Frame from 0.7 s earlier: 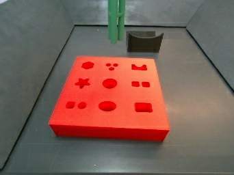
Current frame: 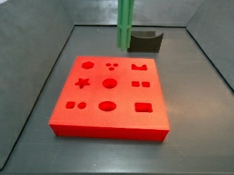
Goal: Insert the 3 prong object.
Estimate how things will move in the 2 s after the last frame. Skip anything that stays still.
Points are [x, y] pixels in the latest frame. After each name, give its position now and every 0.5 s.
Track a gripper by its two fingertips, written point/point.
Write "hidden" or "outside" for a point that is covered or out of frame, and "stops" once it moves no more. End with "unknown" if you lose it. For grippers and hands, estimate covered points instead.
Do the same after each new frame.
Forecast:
green three-prong peg: [125, 13] [116, 25] [114, 31] [112, 37] [110, 43]
robot gripper: outside [107, 12]/[130, 11] [104, 19]/[127, 19] [102, 27]/[124, 26] [100, 34]/[122, 33]

